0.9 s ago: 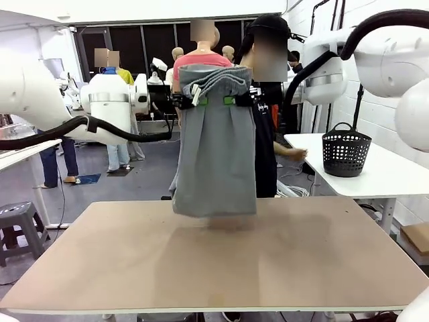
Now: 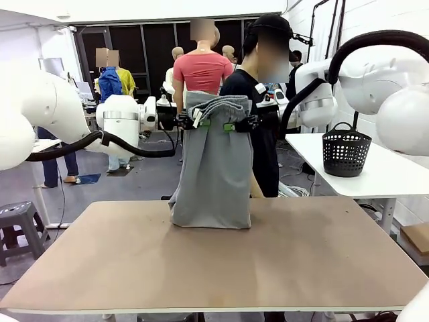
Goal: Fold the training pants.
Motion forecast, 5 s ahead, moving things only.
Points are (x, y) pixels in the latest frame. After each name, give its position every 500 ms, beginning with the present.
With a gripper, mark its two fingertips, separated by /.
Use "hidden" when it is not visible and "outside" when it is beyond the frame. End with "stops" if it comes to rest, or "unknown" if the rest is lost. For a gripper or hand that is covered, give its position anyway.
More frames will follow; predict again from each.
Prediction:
gray training pants: (212, 162) (213, 171) (214, 180) (214, 189) (213, 202) (213, 218) (213, 230) (212, 235) (212, 231) (212, 227) (212, 226)
robot's left gripper: (211, 122)/(211, 122) (207, 144)/(207, 144) (205, 166)/(205, 166) (206, 167)/(206, 167) (205, 185)/(205, 185) (204, 207)/(204, 208) (201, 228)/(201, 229) (198, 235)/(198, 236) (201, 225)/(201, 225) (205, 213)/(205, 213) (205, 212)/(205, 212)
robot's right gripper: (224, 128)/(224, 129) (225, 145)/(225, 145) (225, 166)/(225, 167) (225, 166)/(225, 166) (225, 185)/(225, 185) (225, 208)/(226, 208) (223, 226)/(224, 225) (221, 232)/(221, 232) (221, 223)/(222, 223) (223, 211)/(223, 210) (222, 211)/(222, 210)

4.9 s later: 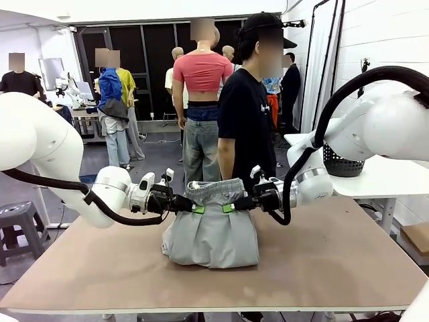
robot's left gripper: (205, 212)/(204, 212) (205, 212)/(205, 212) (205, 210)/(204, 211) (204, 216)/(203, 218) (204, 217)/(204, 219) (205, 216)/(204, 217) (205, 218)/(204, 219) (197, 214)/(195, 223) (185, 204)/(180, 219) (174, 194)/(169, 212) (176, 198)/(171, 215)
robot's right gripper: (222, 211)/(222, 210) (222, 211)/(222, 211) (222, 211)/(222, 209) (221, 216)/(221, 215) (221, 217)/(221, 216) (222, 216)/(221, 214) (221, 217)/(221, 215) (233, 218)/(230, 210) (251, 217)/(244, 203) (261, 206)/(253, 192) (260, 211)/(252, 197)

